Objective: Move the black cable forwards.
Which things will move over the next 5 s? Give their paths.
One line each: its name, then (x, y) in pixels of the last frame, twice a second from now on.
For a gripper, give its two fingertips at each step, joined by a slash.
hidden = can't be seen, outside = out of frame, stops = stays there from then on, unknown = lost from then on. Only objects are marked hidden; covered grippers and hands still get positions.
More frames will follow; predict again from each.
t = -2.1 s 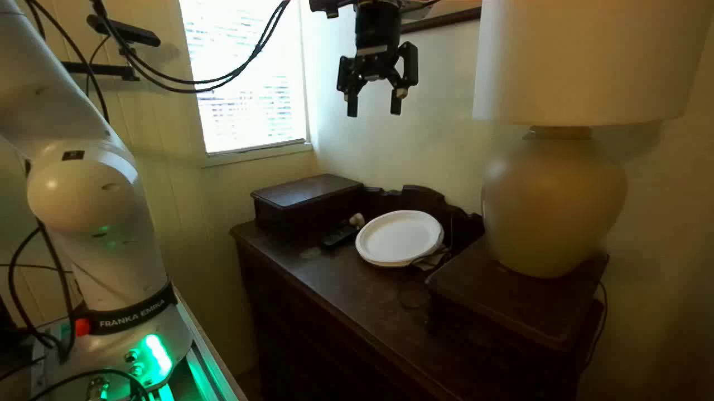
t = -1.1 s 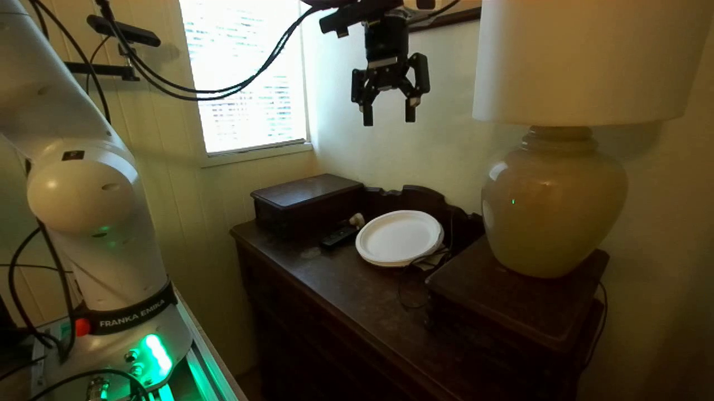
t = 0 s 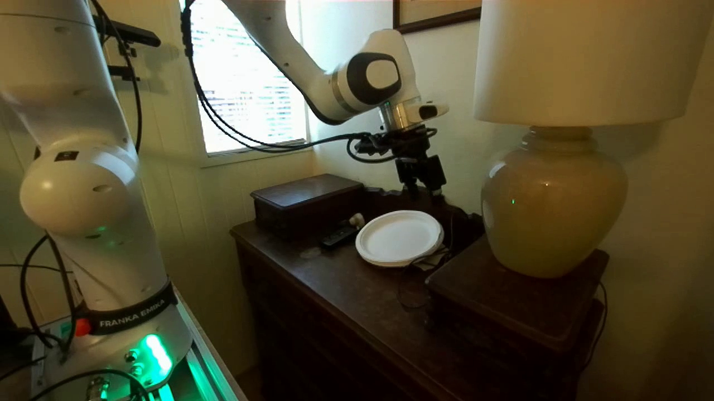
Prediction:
black cable: (427, 265) (427, 265) (427, 265) (427, 265) (427, 265) (428, 265) (428, 264) (431, 253) (435, 237) (439, 222) (444, 204)
gripper: (438, 205)/(418, 200) (440, 227)/(422, 219) (440, 228)/(422, 220) (447, 240)/(430, 229) (456, 253)/(438, 242) (455, 252)/(438, 240) (453, 260)/(440, 248) (456, 260)/(451, 256) (457, 244)/(456, 243) (457, 203)/(455, 203) (467, 165)/(465, 165)

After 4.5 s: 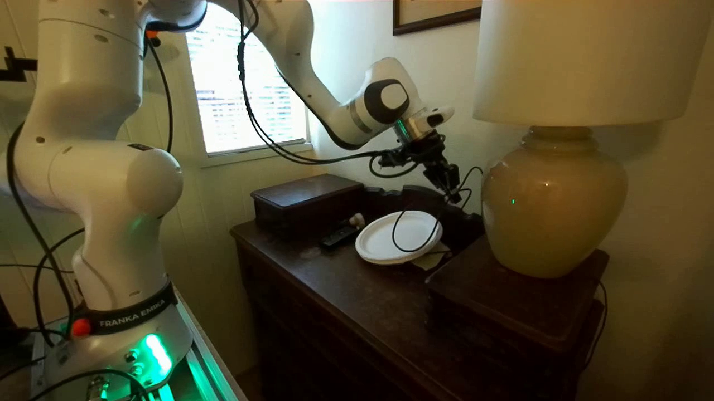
black cable: (440, 221) (445, 203) (450, 185) (445, 174) (439, 163) (431, 154) (405, 160) (389, 156) (378, 147) (368, 137) (335, 136)
white paper plate: (398, 236) (393, 237) (388, 238) (387, 239) (386, 241) (386, 242) (386, 242) (385, 242) (381, 237) (376, 231) (373, 231)
beige cloth: (434, 256) (436, 253) (437, 250) (439, 248) (442, 247) (444, 246) (444, 246) (444, 246) (439, 243) (432, 240) (432, 246)
gripper: (458, 200)/(456, 200) (468, 163)/(466, 163) (473, 132)/(470, 133) (471, 106)/(469, 107) (465, 69)/(463, 71) (426, 83)/(424, 84) (390, 100)/(387, 101) (369, 97)/(366, 97) (368, 96)/(365, 96) (341, 75)/(339, 74) (314, 70)/(311, 69)

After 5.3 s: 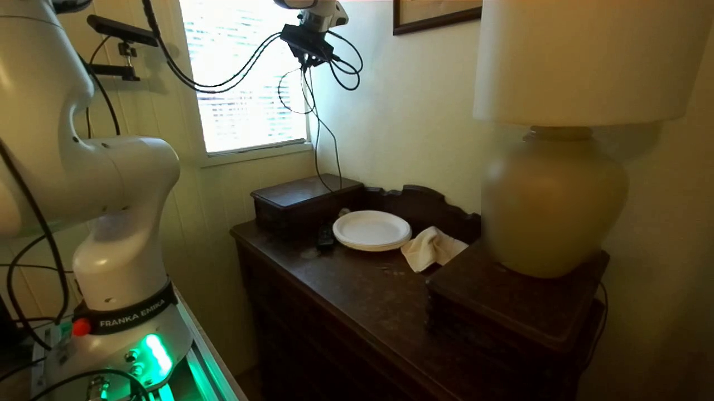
black cable: (318, 136) (312, 126) (305, 116) (314, 119) (325, 130) (335, 141) (341, 156) (341, 175) (344, 203) (349, 239) (354, 261)
gripper: (305, 71)/(303, 70) (299, 52)/(297, 51) (296, 33)/(294, 31) (314, 39)/(312, 38) (317, 41)/(315, 41) (327, 47)/(324, 47) (339, 93)/(336, 93) (339, 100)/(337, 100) (339, 147)/(337, 146) (351, 195)/(349, 194) (355, 229)/(353, 227)

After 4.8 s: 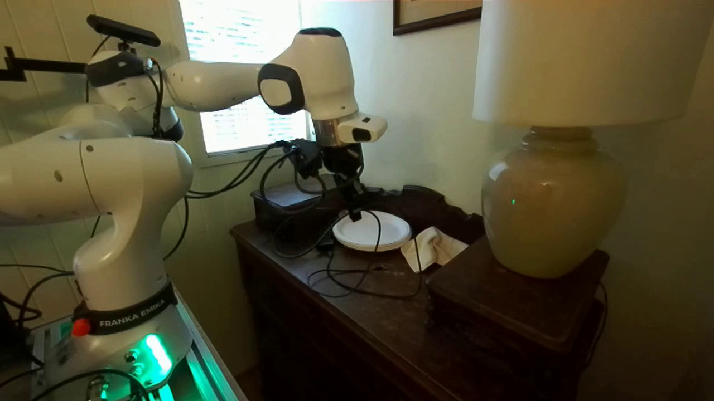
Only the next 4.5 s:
black cable: (353, 258) (356, 264) (359, 269) (362, 274) (364, 276) stops
gripper: (355, 220)/(353, 219) (355, 229)/(354, 227) (368, 240)/(367, 239) (375, 253)/(374, 251) (376, 268)/(375, 266) (377, 275)/(376, 274) (389, 271)/(384, 265) (399, 250)/(385, 238) (390, 218)/(376, 203) (365, 162)/(349, 152)

